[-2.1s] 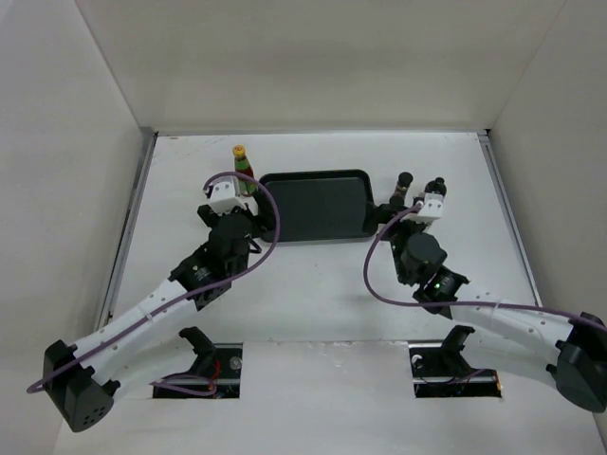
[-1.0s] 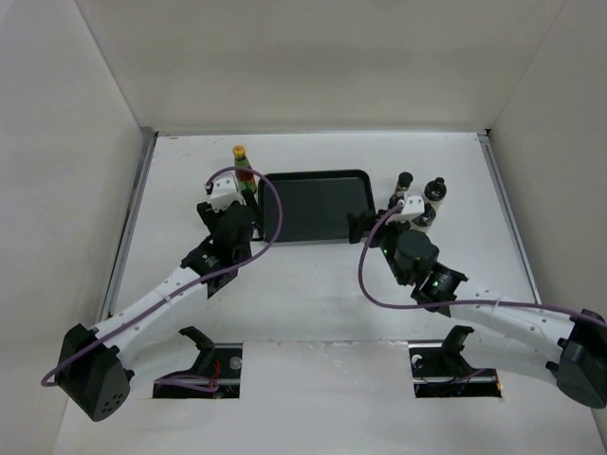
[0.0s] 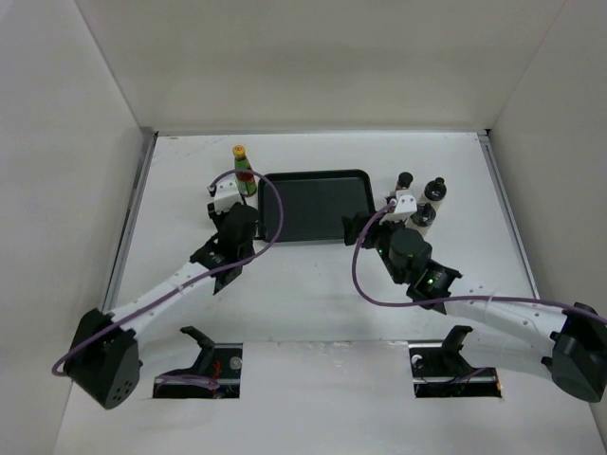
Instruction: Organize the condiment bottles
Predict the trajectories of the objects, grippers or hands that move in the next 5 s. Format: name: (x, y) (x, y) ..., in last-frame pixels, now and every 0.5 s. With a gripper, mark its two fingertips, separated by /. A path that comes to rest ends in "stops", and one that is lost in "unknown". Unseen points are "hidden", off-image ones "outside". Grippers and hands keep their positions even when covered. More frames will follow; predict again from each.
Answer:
red sauce bottle with yellow cap: (244, 172) (244, 172) (244, 172) hidden hidden (244, 172) (244, 172) (251, 165) (269, 160) (281, 169) (281, 172)
robot's left gripper: (227, 212)/(237, 209) (267, 171)/(277, 168) (306, 162)/(316, 161) (305, 161)/(332, 160) (240, 132)/(267, 125) (225, 149)/(246, 142) (232, 153)/(242, 150) (233, 144)/(243, 141) (259, 132)/(270, 130) (274, 149)/(284, 148) (267, 154)/(294, 150)
robot's right gripper: (343, 216)/(373, 212) (354, 206)/(384, 205) (373, 200)/(401, 203) (372, 201)/(399, 204) (367, 204)/(396, 207) (363, 207)/(393, 209) stops

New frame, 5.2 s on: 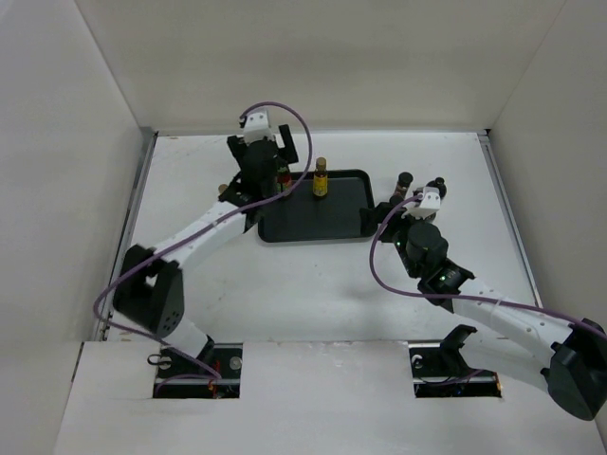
small yellow-label bottle: (229, 203) hidden hidden (257, 192) hidden hidden (274, 207) stops
white shaker with black cap: (420, 222) (420, 222) (420, 222) (420, 222) (420, 222) hidden (420, 222) (420, 222) (402, 220) (359, 216) (317, 212)
robot's left gripper: (252, 146)/(285, 140) (207, 190)/(234, 178) (217, 195)/(227, 191) (233, 178)/(243, 175) (265, 193)/(275, 192) (264, 191)/(285, 189) (258, 192)/(292, 188) (259, 223)/(292, 223) (252, 223)/(285, 222) (244, 222)/(277, 219) (232, 223)/(266, 217)
robot's right gripper: (362, 208)/(391, 210) (361, 209)/(391, 210) (360, 210)/(390, 211) (359, 211)/(389, 212) (371, 211)/(379, 211) (382, 207)/(414, 213) (412, 205)/(444, 218) (409, 207)/(438, 220) (415, 208)/(436, 219) (385, 219)/(409, 225) (305, 204)/(328, 202)

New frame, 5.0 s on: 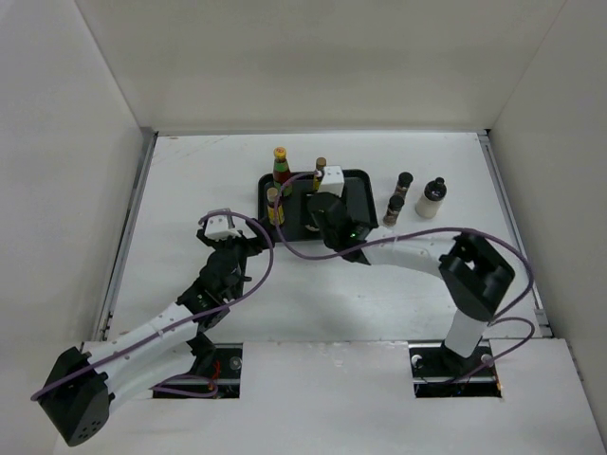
small dark spice jar: (394, 210) hidden (394, 210) hidden hidden (354, 185) stops
robot's right gripper: (305, 204)/(328, 202) (297, 208)/(328, 203) (386, 183)/(417, 191) (389, 203)/(403, 206) (373, 166)/(388, 169) (352, 175)/(368, 177) (349, 174)/(374, 177) (366, 164)/(394, 169) (395, 172)/(419, 178) (402, 179)/(417, 183) (349, 189)/(364, 190)

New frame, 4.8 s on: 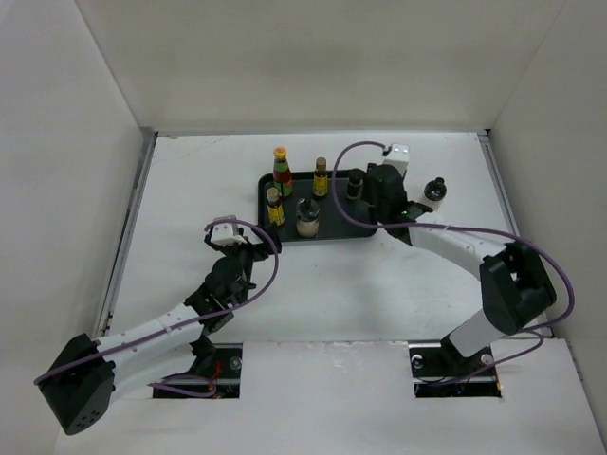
white shaker with black cap: (432, 197) (432, 197) (432, 197) (432, 197) hidden hidden hidden hidden hidden (357, 210) (357, 210)
robot's left gripper: (241, 227)/(274, 222) (241, 226)/(274, 221) (241, 226)/(274, 221) (240, 225)/(272, 219) (243, 227)/(275, 222) (244, 228)/(277, 223) (245, 228)/(278, 224) (229, 224)/(261, 215) (218, 228)/(250, 216) (216, 232)/(248, 219) (209, 239)/(239, 222)
robot's right gripper: (370, 183)/(385, 185) (332, 188)/(346, 188) (324, 189)/(351, 189) (409, 175)/(440, 188) (423, 191)/(452, 204) (421, 194)/(442, 203) (377, 199)/(400, 203) (348, 207)/(371, 208) (344, 197)/(376, 200) (423, 182)/(451, 198) (429, 197)/(452, 215)

